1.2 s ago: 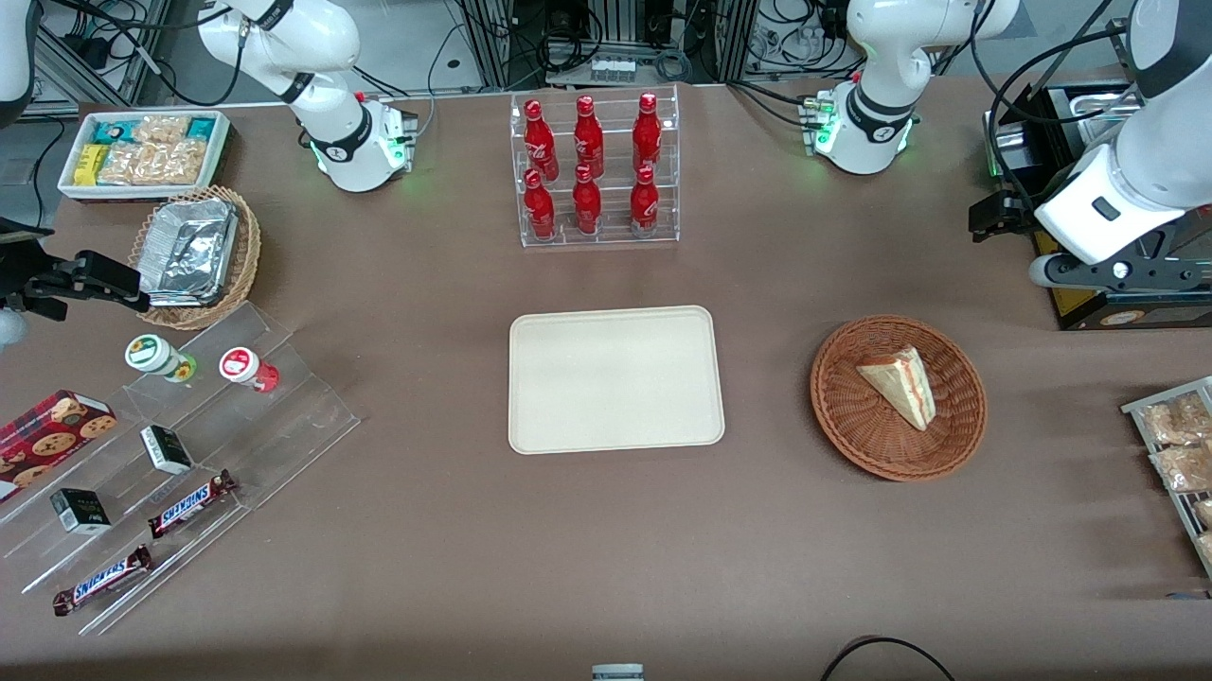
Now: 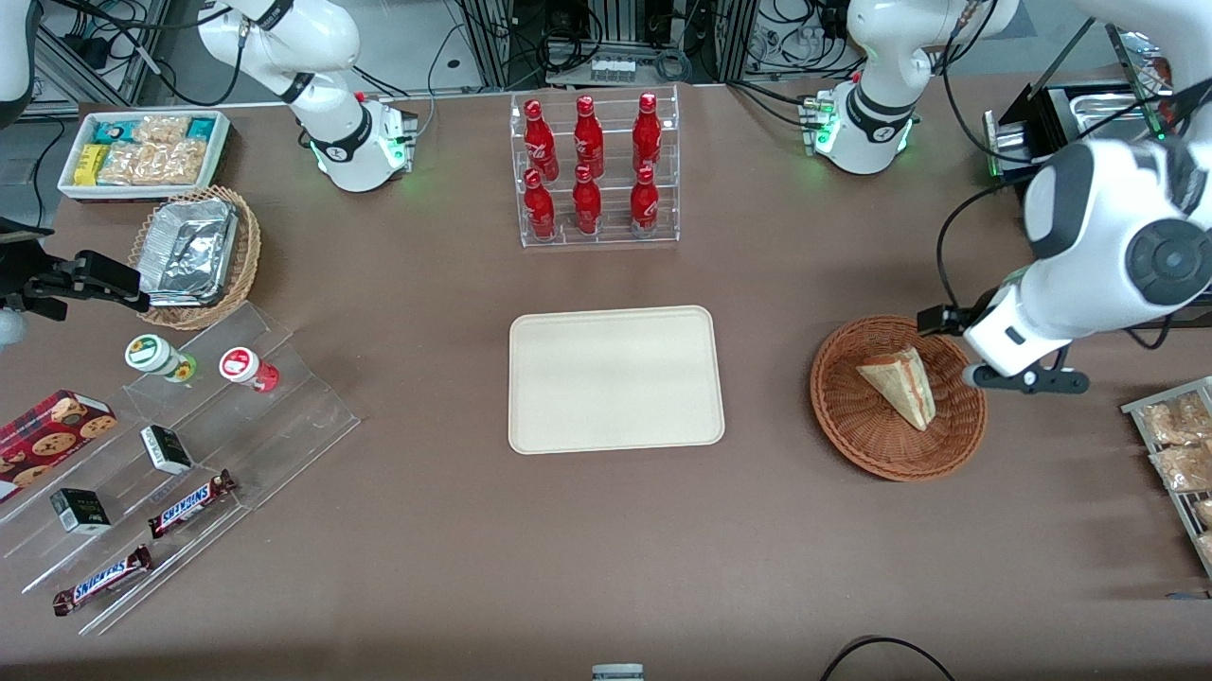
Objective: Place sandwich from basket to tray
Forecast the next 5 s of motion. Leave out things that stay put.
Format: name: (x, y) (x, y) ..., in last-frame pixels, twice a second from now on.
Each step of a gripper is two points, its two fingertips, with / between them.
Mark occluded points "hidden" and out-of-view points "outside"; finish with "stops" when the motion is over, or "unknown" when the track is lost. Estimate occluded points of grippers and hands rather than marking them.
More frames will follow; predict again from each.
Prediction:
triangular sandwich: (901, 384) (901, 384) (901, 384) (901, 384) (901, 384) (903, 383) (888, 383) (807, 386) (707, 384) (637, 380) (615, 379)
gripper: (927, 332)/(990, 335) (912, 358)/(969, 353) (908, 382)/(952, 352) (894, 388)/(932, 357) (890, 385)/(926, 355) (895, 376)/(909, 364) (901, 368)/(908, 363) (800, 364)/(808, 361) (689, 359)/(698, 358) (628, 358)/(636, 357) (614, 362)/(622, 361)

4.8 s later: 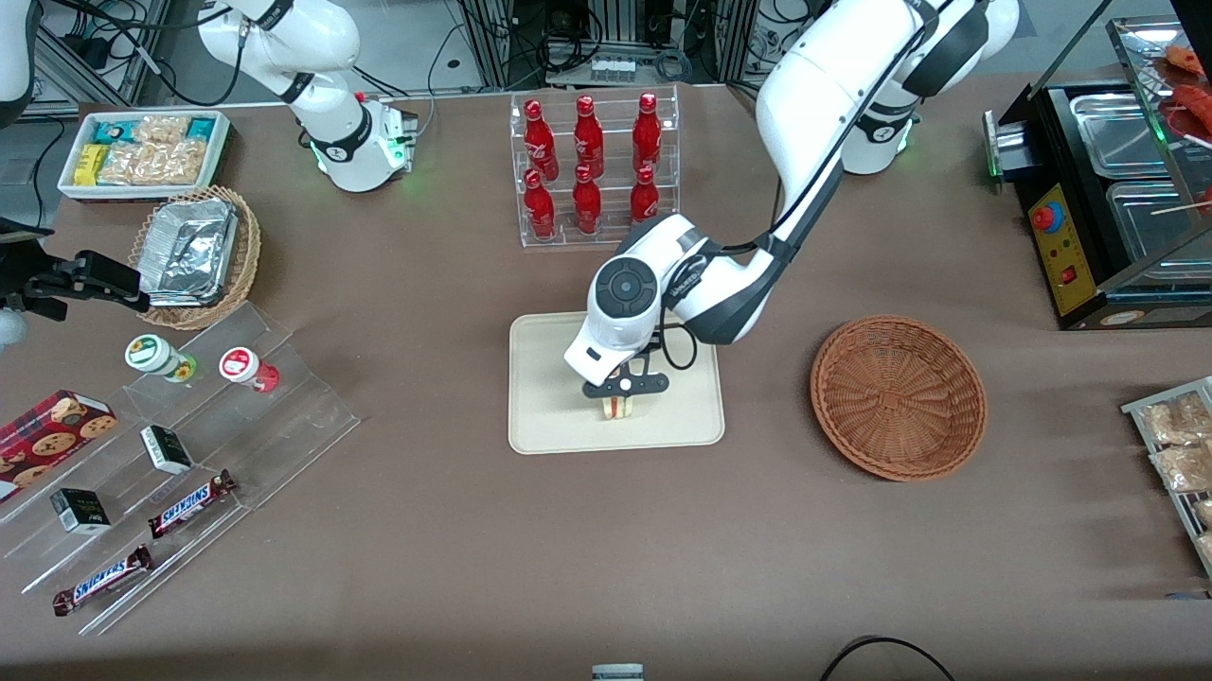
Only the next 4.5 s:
gripper: (613, 358)/(621, 357) (615, 362)/(623, 361) (609, 361)/(627, 359) (588, 368)/(638, 362) (599, 364)/(655, 358) (688, 369)/(750, 378) (819, 370)/(886, 381) (881, 344)/(951, 352) (917, 311)/(990, 314) (965, 270)/(1042, 272)

